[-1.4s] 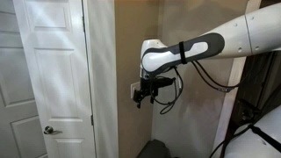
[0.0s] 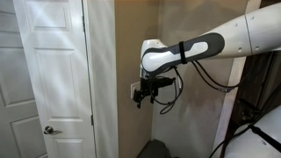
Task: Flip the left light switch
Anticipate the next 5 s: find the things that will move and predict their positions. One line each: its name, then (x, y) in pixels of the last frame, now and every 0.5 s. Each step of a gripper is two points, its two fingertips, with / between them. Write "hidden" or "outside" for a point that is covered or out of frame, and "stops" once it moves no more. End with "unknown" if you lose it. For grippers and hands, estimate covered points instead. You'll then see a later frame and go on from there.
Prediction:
gripper: (152, 103)/(139, 107) (148, 104)/(140, 107) (141, 98)/(139, 98) (137, 94)/(137, 94) (139, 91)/(139, 91) (139, 90)/(139, 90) (140, 92)/(140, 92) (138, 91)/(138, 91) (137, 90)/(137, 90) stops

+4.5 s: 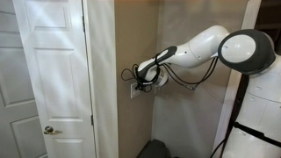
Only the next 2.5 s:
gripper: (136, 89)/(136, 89) (136, 89)/(136, 89) (138, 93)/(138, 92) (142, 95)/(142, 95) stops

